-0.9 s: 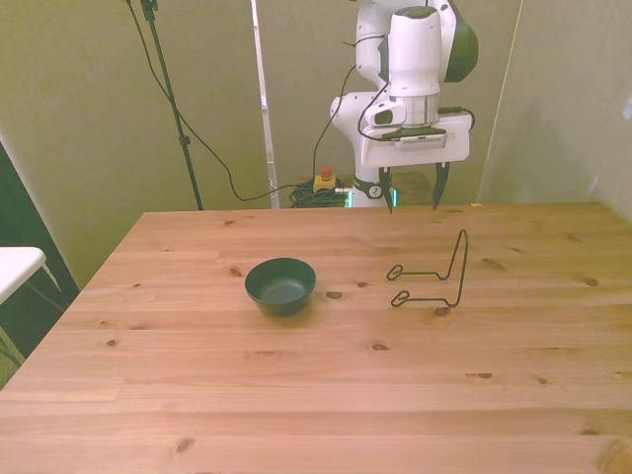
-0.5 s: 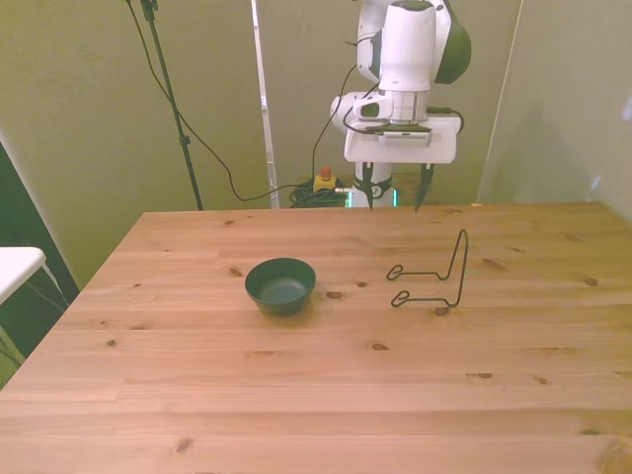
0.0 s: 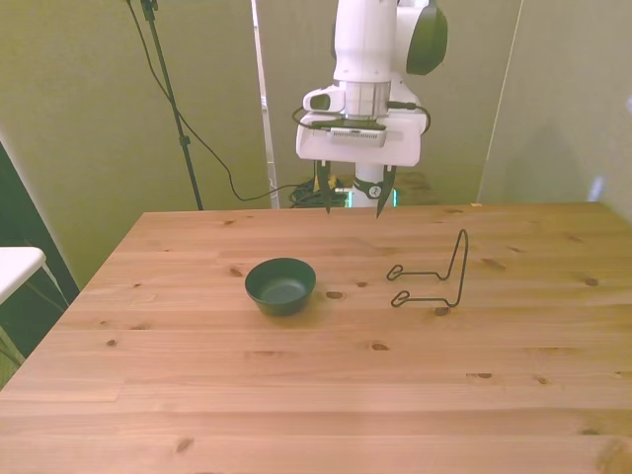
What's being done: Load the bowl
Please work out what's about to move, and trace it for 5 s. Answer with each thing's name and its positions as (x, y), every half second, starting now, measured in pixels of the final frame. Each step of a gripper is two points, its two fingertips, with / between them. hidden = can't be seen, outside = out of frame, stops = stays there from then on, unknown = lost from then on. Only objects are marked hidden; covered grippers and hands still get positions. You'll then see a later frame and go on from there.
dark green bowl: (280, 286) (280, 286) (280, 286) (280, 286) (280, 286) (280, 286) (280, 286) (280, 286) (283, 287) (289, 288) (315, 266)
gripper: (333, 207)/(378, 211) (304, 234)/(349, 243) (282, 254)/(328, 262) (290, 268)/(336, 275) (296, 284)/(341, 291) (300, 294)/(344, 301) (308, 293)/(353, 301) (307, 290)/(351, 298) (312, 289)/(344, 296) (323, 284)/(333, 286) (343, 273)/(343, 273)

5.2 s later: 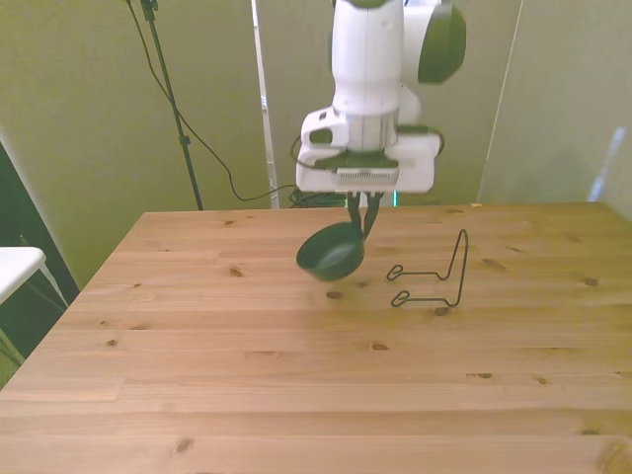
dark green bowl: (331, 252) (380, 212) (401, 215) (416, 224) (432, 232) (413, 237) (419, 238) (430, 246) (433, 260) (433, 267) (433, 267)
gripper: (364, 233)/(364, 233) (401, 181)/(401, 181) (412, 185)/(412, 185) (438, 193)/(438, 193) (444, 200)/(444, 200) (426, 211)/(426, 211) (433, 206)/(433, 206) (446, 217)/(446, 217) (451, 238)/(451, 238) stops

